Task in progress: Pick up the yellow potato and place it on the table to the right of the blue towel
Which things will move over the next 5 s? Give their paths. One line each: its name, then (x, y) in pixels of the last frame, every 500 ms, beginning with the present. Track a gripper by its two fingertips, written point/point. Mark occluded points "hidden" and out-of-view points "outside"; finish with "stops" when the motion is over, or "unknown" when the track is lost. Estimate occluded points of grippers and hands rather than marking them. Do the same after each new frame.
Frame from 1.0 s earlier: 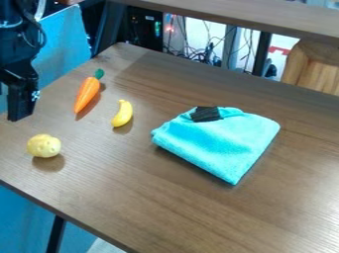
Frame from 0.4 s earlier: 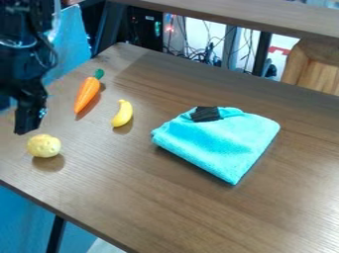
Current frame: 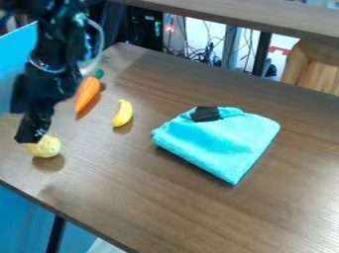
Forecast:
yellow potato: (44, 146) (44, 146) (44, 146) (44, 146) (44, 146) (44, 148) (35, 146) (41, 151) (95, 147) (149, 144) (203, 140)
black robot gripper: (28, 142)/(17, 111) (26, 144)/(21, 114) (25, 146)/(25, 117) (28, 155)/(27, 128) (31, 163)/(29, 139) (39, 163)/(34, 142) (41, 156)/(34, 140) (49, 163)/(40, 146) (106, 158)/(88, 145) (164, 153)/(136, 144) (221, 148)/(184, 143)

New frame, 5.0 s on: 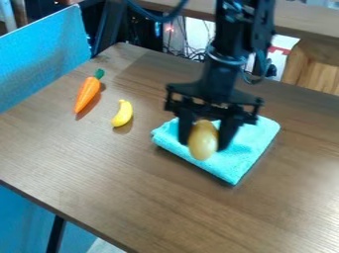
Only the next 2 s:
yellow potato: (203, 140) (248, 169) (270, 190) (276, 193) (277, 194)
black robot gripper: (221, 148)/(184, 143) (266, 176)/(230, 170) (285, 199)/(252, 191) (287, 181)/(249, 173) (282, 143)/(235, 137)

